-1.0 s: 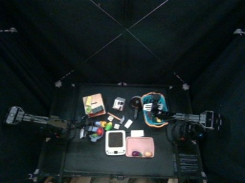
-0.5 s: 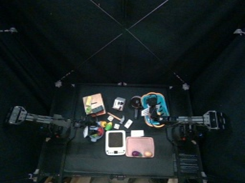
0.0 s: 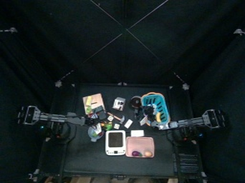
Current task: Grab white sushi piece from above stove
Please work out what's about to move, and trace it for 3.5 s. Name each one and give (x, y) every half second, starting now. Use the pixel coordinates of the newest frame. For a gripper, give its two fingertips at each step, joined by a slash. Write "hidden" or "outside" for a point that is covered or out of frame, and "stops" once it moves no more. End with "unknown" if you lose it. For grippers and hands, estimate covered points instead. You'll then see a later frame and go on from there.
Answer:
robot's left gripper: (106, 122)/(108, 129) (109, 118)/(113, 125) (110, 116)/(115, 123) (110, 115)/(115, 121) (111, 116)/(116, 122) (111, 116)/(115, 122) stops

